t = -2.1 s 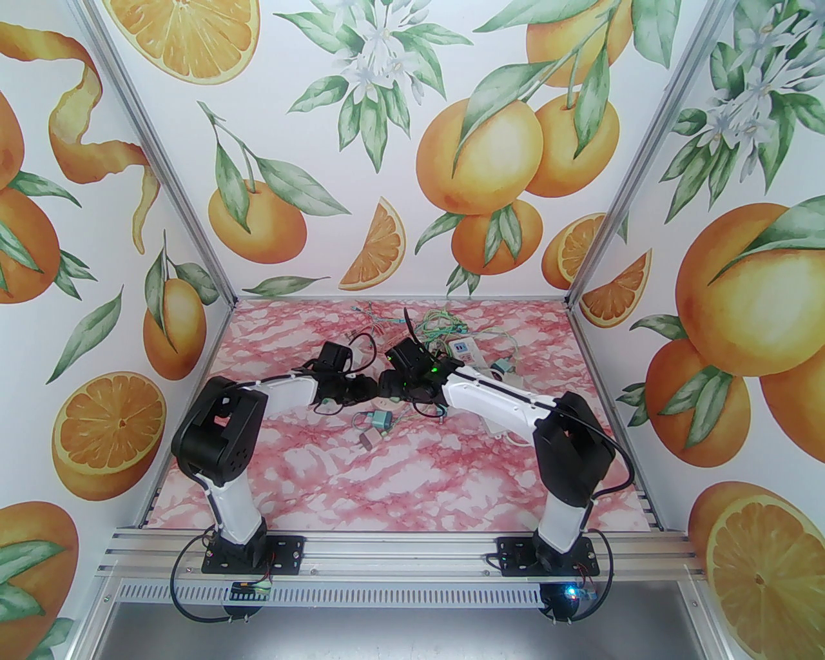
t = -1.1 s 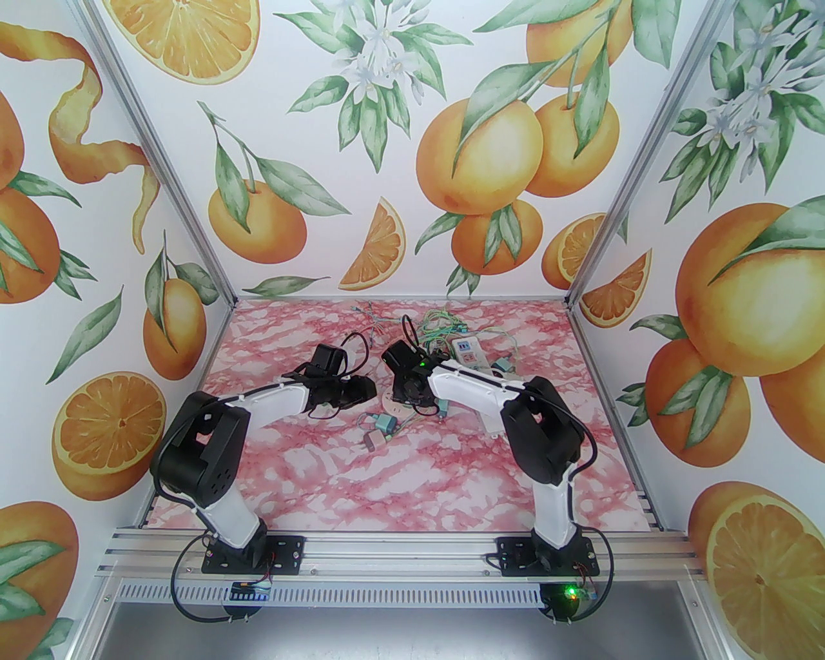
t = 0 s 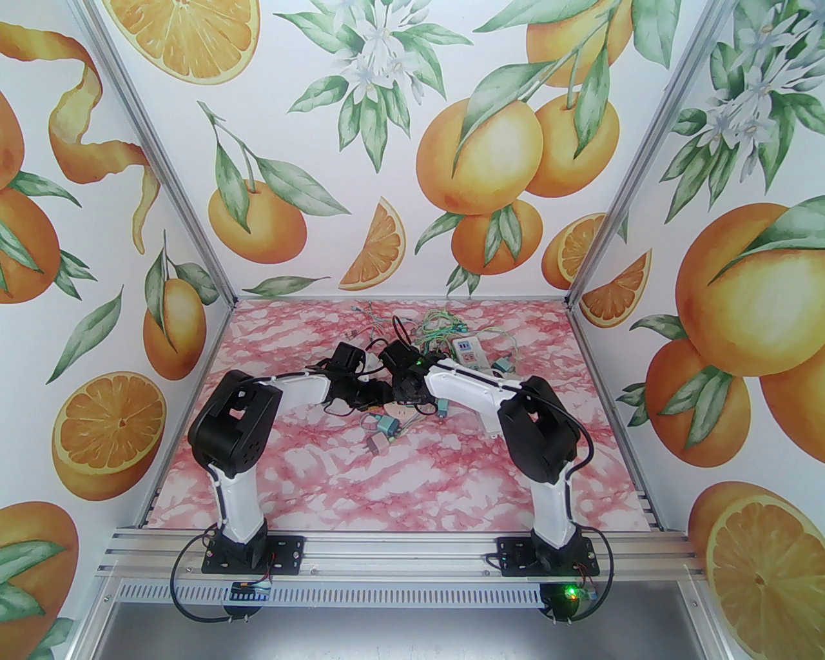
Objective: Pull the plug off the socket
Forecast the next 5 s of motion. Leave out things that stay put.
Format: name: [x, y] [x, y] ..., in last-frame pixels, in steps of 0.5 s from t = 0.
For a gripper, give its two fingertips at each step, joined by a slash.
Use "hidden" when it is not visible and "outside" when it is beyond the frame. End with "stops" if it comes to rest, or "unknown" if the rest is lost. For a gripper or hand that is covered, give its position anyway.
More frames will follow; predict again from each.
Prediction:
right gripper: [398, 403]/[404, 394] [400, 403]/[405, 394] [405, 401]/[410, 393] [406, 400]/[412, 392] [405, 400]/[411, 393] [411, 399]/[416, 391] [404, 399]/[412, 392] [408, 398]/[415, 392] stops

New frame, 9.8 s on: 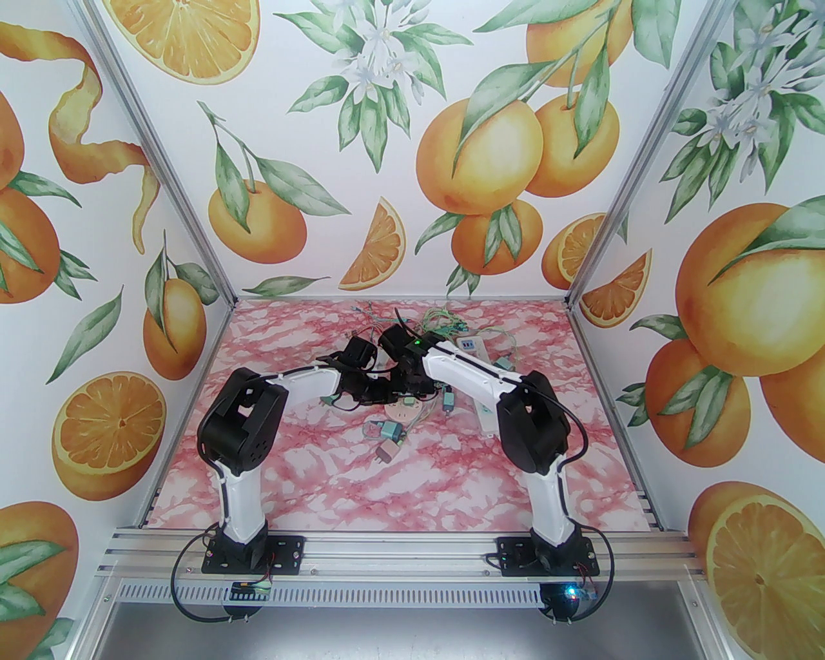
light green plug: [409, 400] [411, 383] [415, 366] [374, 382] [333, 407] [321, 416] stops
left gripper: [393, 402]/[394, 392] [400, 401]/[401, 389] [388, 389]/[388, 375] [348, 362]/[345, 347] [315, 358]/[309, 342] [306, 366]/[300, 349] [317, 366]/[311, 349] [344, 370]/[341, 353] [399, 385]/[400, 370] [420, 388]/[422, 374] [408, 392]/[416, 385]
right gripper: [402, 396]/[416, 396] [404, 379]/[418, 379] [407, 362]/[422, 363] [369, 376]/[382, 378] [328, 404]/[338, 401] [308, 421]/[314, 408] [319, 415]/[321, 396] [364, 393]/[365, 373] [418, 380]/[421, 361] [436, 376]/[441, 359] [426, 382]/[430, 368]

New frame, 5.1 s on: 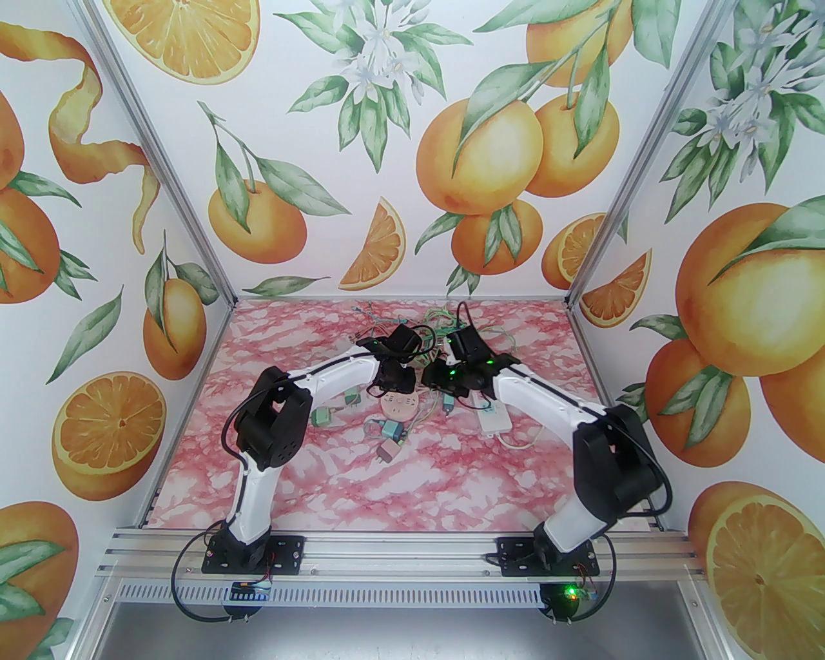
round pink socket: [400, 403] [392, 405] [387, 403] [385, 403] stops
left gripper: [405, 393]/[414, 388] [394, 396]/[406, 392] [389, 394]/[401, 392] [387, 393]/[400, 391] [387, 392]/[400, 390] stops
right gripper: [423, 384]/[427, 370] [409, 393]/[414, 382] [402, 397]/[407, 385] [400, 399]/[405, 388] [396, 403]/[401, 391] stops

